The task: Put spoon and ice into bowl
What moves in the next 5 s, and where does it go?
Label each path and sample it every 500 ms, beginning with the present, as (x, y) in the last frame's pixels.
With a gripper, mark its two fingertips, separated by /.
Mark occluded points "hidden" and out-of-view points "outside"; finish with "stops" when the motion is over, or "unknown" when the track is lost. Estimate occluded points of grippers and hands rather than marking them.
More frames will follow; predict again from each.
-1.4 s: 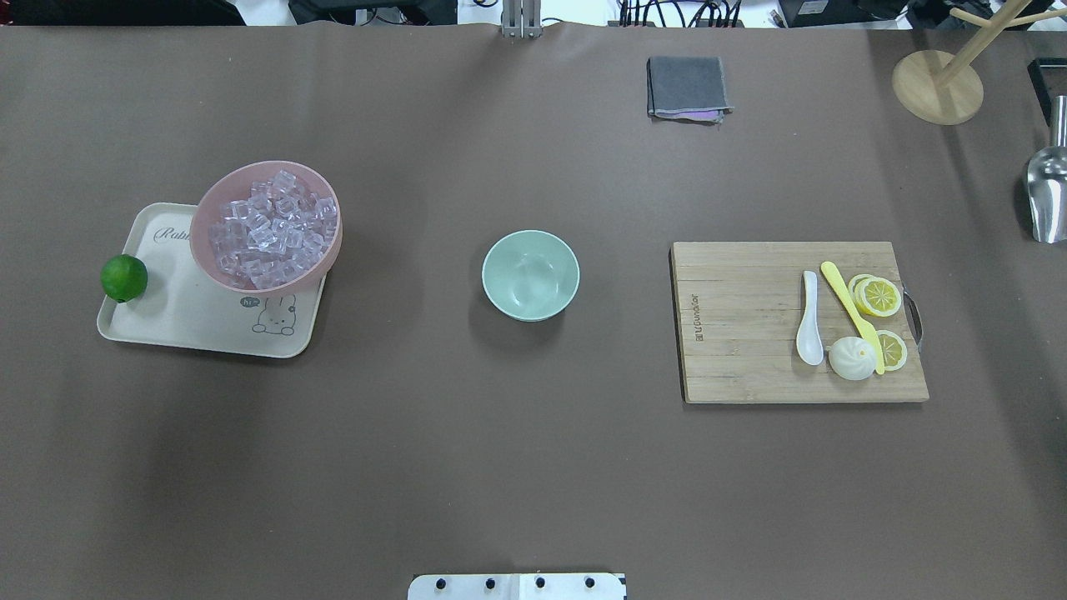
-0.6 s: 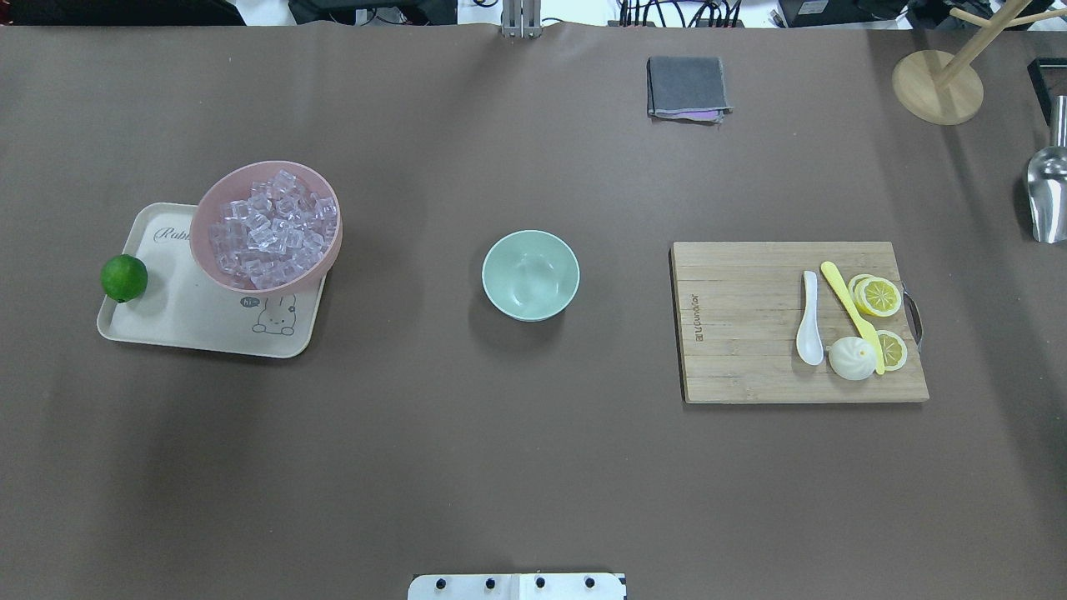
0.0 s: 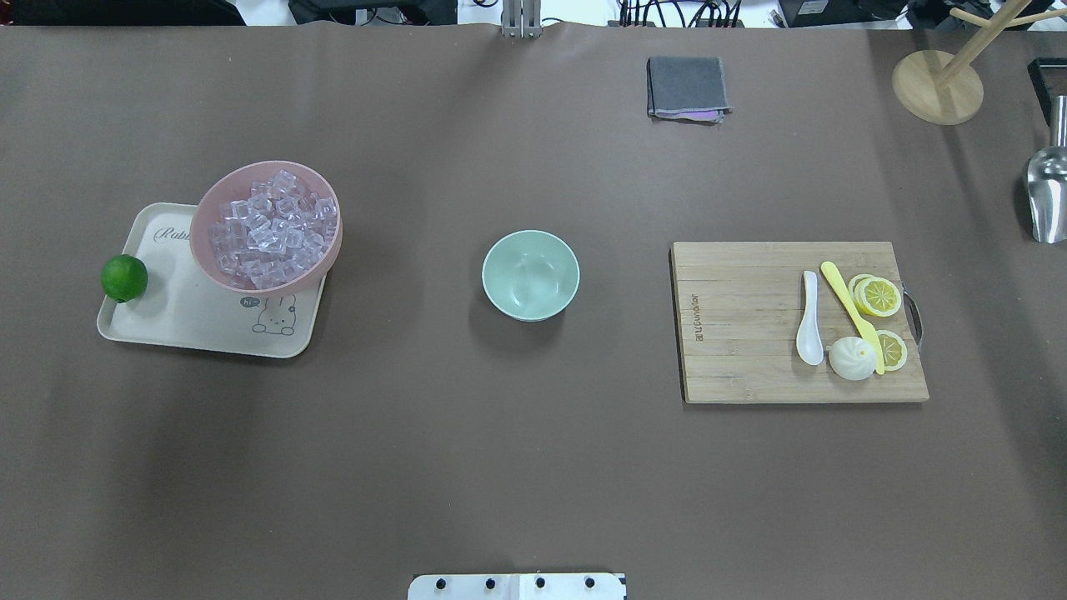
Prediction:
robot's left gripper: outside outside outside outside outside outside outside outside outside (62, 130)/(108, 159) (177, 166)/(220, 200)

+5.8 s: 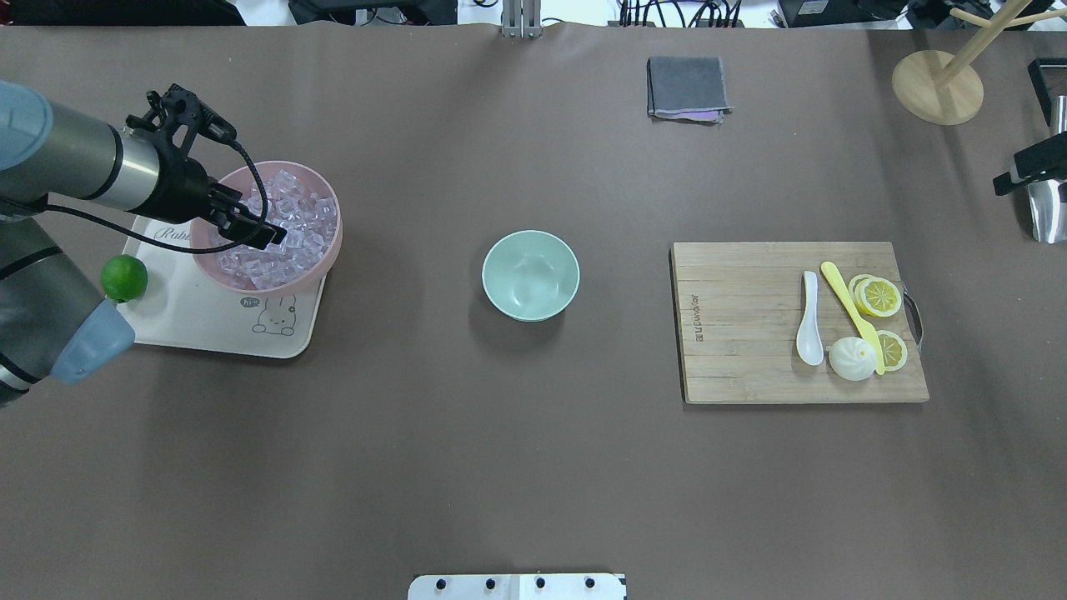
clear ice cube: (275, 248) (275, 248) (275, 248) (275, 248) (276, 247) (291, 226) (321, 193) (378, 176) (469, 205) (488, 209) (502, 212)
robot's left gripper: (243, 202)/(283, 237) (243, 207)/(281, 240) (247, 217)/(281, 246) (256, 226)/(282, 248) (268, 235)/(278, 241) (278, 227)/(288, 232) (315, 183)/(327, 184) (378, 170)/(390, 170) (464, 198)/(478, 198) (482, 204)/(496, 204) (498, 206)/(512, 206)
robot's right gripper: (998, 189)/(1057, 195) (955, 199)/(1013, 205) (925, 203)/(984, 208) (916, 205)/(975, 209) (914, 205)/(973, 209) (892, 209)/(952, 213) (816, 240)/(876, 247) (789, 268)/(837, 273) (787, 282)/(832, 286) (787, 292)/(829, 295) (798, 296)/(818, 297)

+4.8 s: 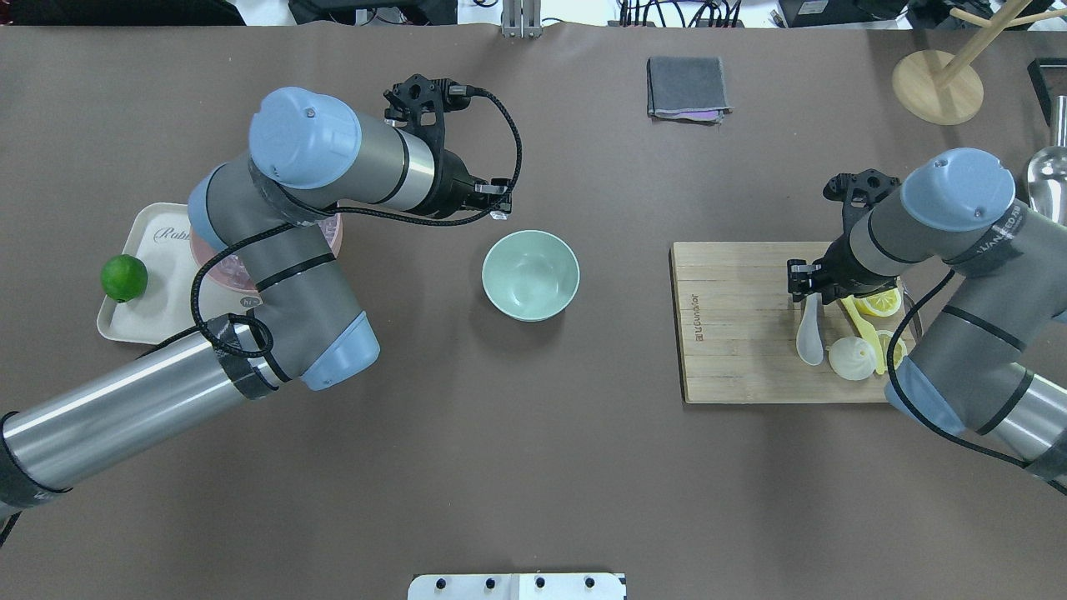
white ceramic spoon: (810, 323) (807, 319) (787, 287) (758, 259) (742, 254) (689, 252) (629, 250) (569, 249) (539, 262) stops
clear ice cube: (500, 212) (506, 219) (519, 253) (533, 277) (519, 290) stops
robot's left gripper: (495, 206)/(509, 206) (498, 209)/(512, 209) (510, 252)/(524, 253) (520, 278)/(534, 280) (478, 245)/(530, 250) (319, 131)/(376, 138) outside/(75, 27) outside outside outside outside
robot's right gripper: (794, 295)/(825, 298) (799, 291)/(811, 292) (777, 253)/(788, 254) (749, 223)/(760, 225) (736, 216)/(747, 218) (672, 230)/(684, 232) (590, 212)/(601, 215) (559, 209)/(570, 211) (528, 224)/(556, 231) (534, 199)/(601, 213) (771, 157)/(850, 149)

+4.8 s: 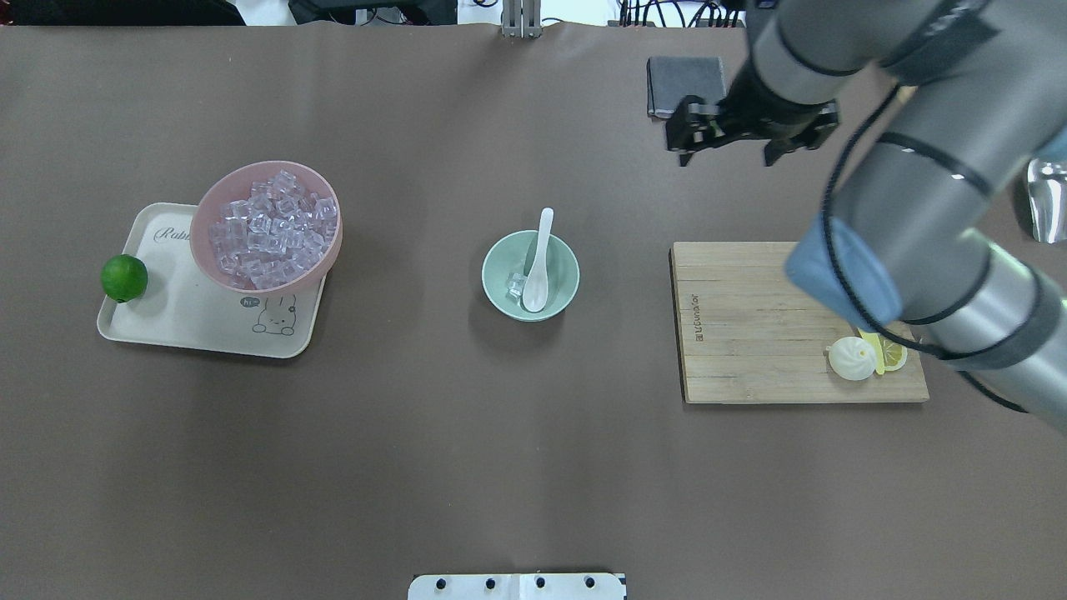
robot's right gripper: (681, 161)/(758, 160) (897, 158)/(980, 149) (1041, 202)/outside outside outside outside stops

